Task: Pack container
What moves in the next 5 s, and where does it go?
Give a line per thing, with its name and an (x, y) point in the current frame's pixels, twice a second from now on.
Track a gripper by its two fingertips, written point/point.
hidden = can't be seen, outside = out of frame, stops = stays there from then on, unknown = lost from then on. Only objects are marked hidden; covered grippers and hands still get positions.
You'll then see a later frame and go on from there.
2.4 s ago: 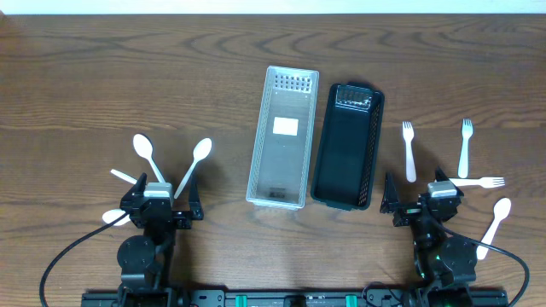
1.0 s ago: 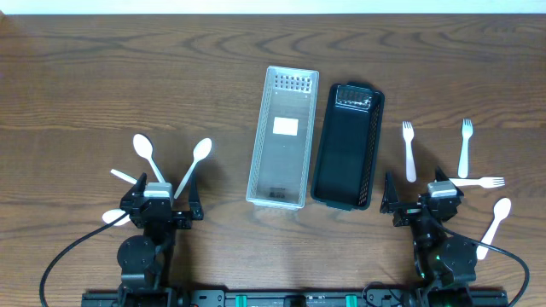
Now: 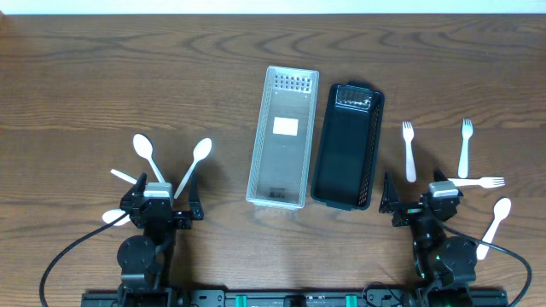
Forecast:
black plastic basket: (348, 146) (348, 146) (348, 146) (347, 146) (344, 144) (338, 143) (335, 142) stops
robot's left gripper: (146, 174)/(192, 176) (137, 172)/(185, 171) (136, 153)/(184, 148) (142, 155)/(188, 150) stops
robot's right gripper: (387, 172)/(432, 169) (388, 164)/(432, 164) (401, 123)/(438, 128) (398, 133)/(401, 133) (372, 122)/(376, 123) (361, 118)/(366, 118) (357, 119)/(362, 119) (354, 134)/(364, 135) (406, 120)/(424, 126) (437, 144)/(465, 154) (410, 136)/(438, 142)

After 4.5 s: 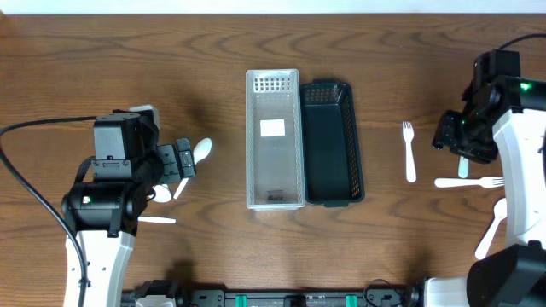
white plastic fork: (409, 151) (409, 151) (409, 151) (409, 151) (408, 151) (407, 153) (383, 148) (343, 145) (328, 168) stops
robot's right gripper: (437, 144)/(465, 154) (410, 136)/(438, 142) (400, 136)/(426, 140) (397, 133)/(418, 136) (402, 133)/(412, 135) (403, 135)/(411, 136) (384, 104)/(393, 104) (330, 122)/(339, 122) (318, 129)/(346, 127) (431, 74)/(474, 87) (464, 113)/(502, 130)

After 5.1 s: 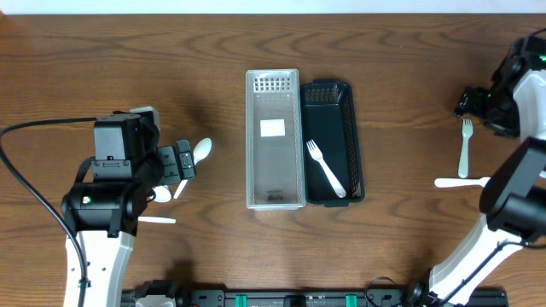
mint green plastic fork: (465, 148) (465, 148) (465, 148) (462, 148) (452, 138) (421, 113) (390, 131) (359, 150) (340, 161) stops
robot's right gripper: (458, 118)/(495, 134) (448, 125)/(482, 138) (448, 127)/(473, 137) (457, 129)/(466, 133) (455, 130)/(463, 133) (393, 77)/(402, 78) (321, 130)/(331, 129) (321, 125)/(346, 124) (465, 95)/(486, 126) (484, 165)/(488, 200) (479, 169)/(484, 201)

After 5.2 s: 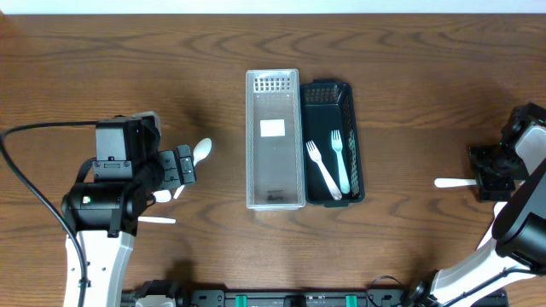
white plastic fork: (470, 182) (470, 182) (463, 169) (414, 138) (344, 138) (316, 171) stops
robot's right gripper: (476, 170)/(483, 202) (477, 178)/(480, 189) (470, 180)/(471, 183) (416, 99)/(418, 101) (333, 133)/(337, 134) (327, 133)/(347, 134) (470, 135)/(492, 158) (497, 196)/(517, 229) (491, 201)/(517, 236) (488, 206)/(513, 234) (483, 208)/(497, 221)

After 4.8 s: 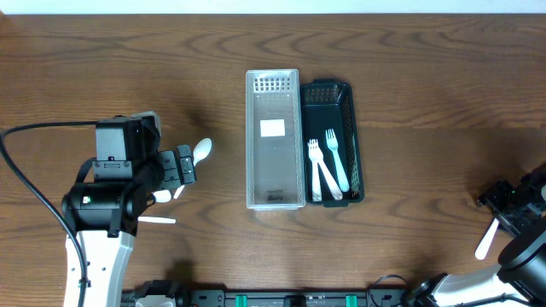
white plastic spoon: (494, 228) (484, 221) (480, 210) (449, 119) (344, 123) (321, 152) stops
robot's left gripper: (143, 161)/(189, 155) (143, 161)/(189, 155) (143, 161)/(189, 155) (143, 161)/(189, 155) (143, 161)/(189, 155) (143, 161)/(189, 155) (143, 162)/(189, 158) (151, 133)/(199, 137) (167, 137)/(207, 147) (169, 154)/(204, 165) (174, 160)/(205, 169)
robot's right gripper: (482, 207)/(502, 228) (485, 210)/(492, 217) (482, 206)/(485, 208) (441, 108)/(444, 109) (339, 119)/(341, 119) (318, 140)/(332, 139) (342, 82)/(388, 80) (458, 105)/(504, 127) (432, 141)/(471, 162) stops

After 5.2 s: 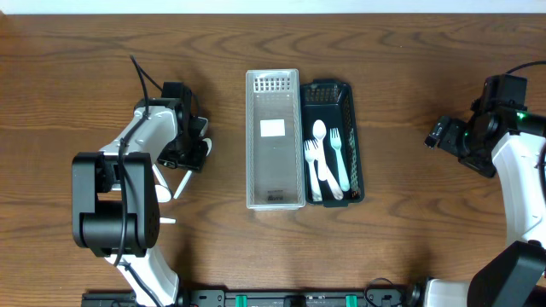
thin white plastic spoon: (194, 166) (188, 168) (216, 123) (266, 146) (272, 154) (267, 159) stops
robot's left gripper: (181, 163)/(198, 168) (189, 166)/(190, 166) (218, 117)/(219, 117) (274, 138)/(275, 138) (268, 144)/(289, 147) (133, 119)/(174, 100) (105, 150)/(140, 121) (132, 161)/(163, 135) (146, 182)/(175, 157) (154, 173)/(169, 160) (154, 163)/(164, 154)

